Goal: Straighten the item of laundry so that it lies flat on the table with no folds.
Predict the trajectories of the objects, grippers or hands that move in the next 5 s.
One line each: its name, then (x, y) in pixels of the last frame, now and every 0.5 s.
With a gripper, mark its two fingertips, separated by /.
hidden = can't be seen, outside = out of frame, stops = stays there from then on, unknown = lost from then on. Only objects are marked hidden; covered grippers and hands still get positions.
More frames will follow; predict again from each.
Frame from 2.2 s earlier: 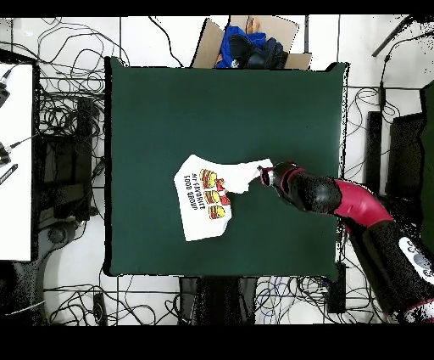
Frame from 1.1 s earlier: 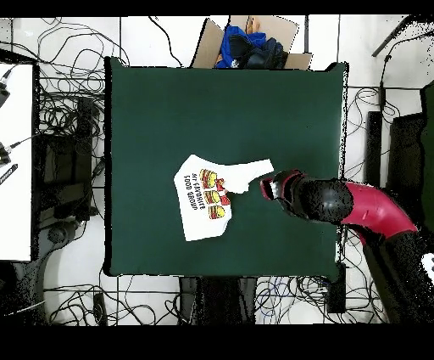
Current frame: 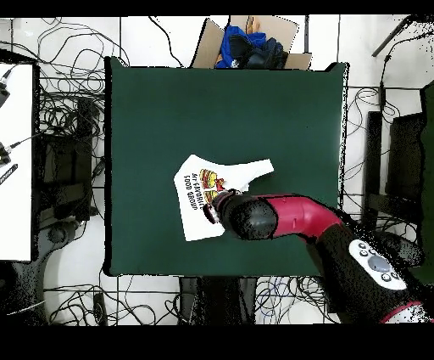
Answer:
gripper: (206, 205)/(217, 197) (192, 201)/(202, 194) (189, 210)/(199, 203) (190, 227)/(199, 220) (190, 224)/(199, 217) (191, 213)/(200, 207) (196, 209)/(196, 209) (196, 210)/(196, 210) (192, 211)/(192, 211) (190, 212)/(190, 212) (189, 219)/(198, 212)

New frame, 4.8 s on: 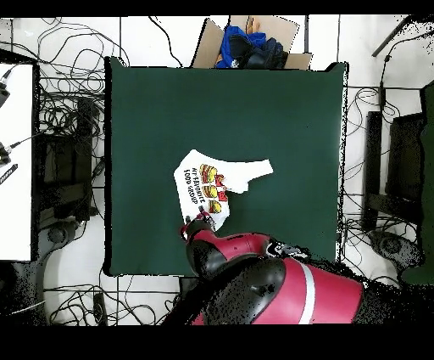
white T-shirt with burger print: (210, 187) (211, 187) (211, 187) (212, 187) (212, 187) (217, 192) (218, 195) (217, 201) (221, 225) (221, 229) (220, 232)
gripper: (188, 218)/(196, 210) (190, 219)/(198, 212) (191, 218)/(198, 211) (195, 213)/(195, 213) (196, 214)/(196, 214) (208, 221)/(208, 221) (211, 226)/(211, 226) (214, 235)/(214, 235) (221, 264)/(221, 264) (222, 270)/(222, 270) (218, 273)/(218, 273)

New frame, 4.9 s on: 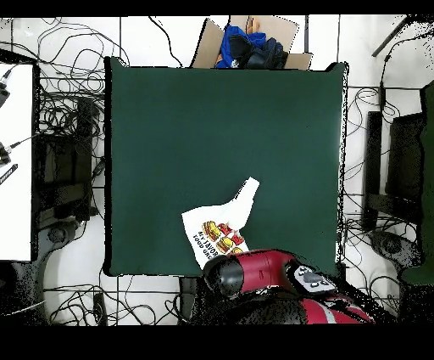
gripper: (218, 272)/(218, 272) (212, 276)/(214, 274) (208, 279)/(217, 271) (210, 275)/(218, 266) (213, 248)/(223, 241) (209, 236)/(219, 229) (203, 225)/(214, 219) (198, 218)/(209, 212) (188, 220)/(198, 213) (185, 222)/(194, 215) (190, 222)/(200, 216)

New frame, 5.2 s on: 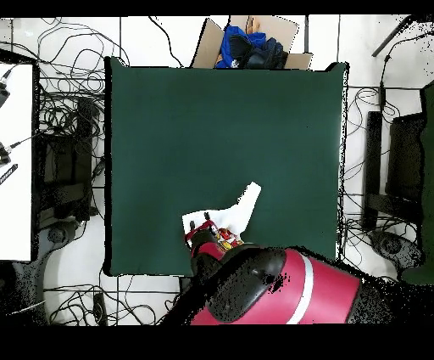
white T-shirt with burger print: (220, 236) (220, 236) (220, 236) (220, 236) (221, 235) (223, 233) (222, 231) (221, 229) (220, 226) (219, 224) (216, 220)
gripper: (192, 223)/(201, 216) (192, 222)/(202, 216) (195, 220)/(199, 217) (197, 219)/(197, 219) (199, 216)/(199, 216) (204, 209)/(204, 209) (197, 206)/(197, 206) (193, 203)/(193, 203) (195, 198)/(195, 198) (193, 196)/(193, 196) (189, 191)/(189, 191)

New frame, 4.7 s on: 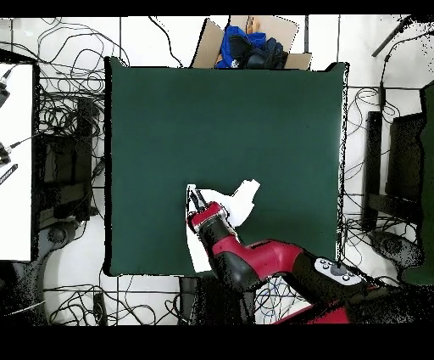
white T-shirt with burger print: (218, 223) (214, 218) (211, 217) (209, 216) (208, 216) (205, 215) stops
gripper: (193, 195)/(193, 195) (186, 190)/(186, 190) (177, 195)/(177, 195) (171, 198)/(171, 198) (167, 199)/(167, 199) (161, 201)/(161, 201) (155, 209)/(164, 201) (159, 211)/(168, 203) (172, 211)/(181, 203) (189, 210)/(198, 203) (203, 214)/(212, 207)

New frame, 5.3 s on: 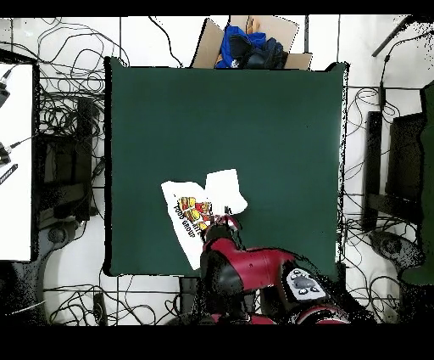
gripper: (214, 217)/(223, 210) (222, 217)/(232, 211) (231, 218)/(241, 212) (234, 216)/(243, 210) (234, 215)/(244, 209) (239, 213)/(249, 208) (246, 206)/(257, 201) (236, 202)/(246, 196) (230, 196)/(240, 190) (225, 195)/(235, 189) (221, 196)/(221, 196)

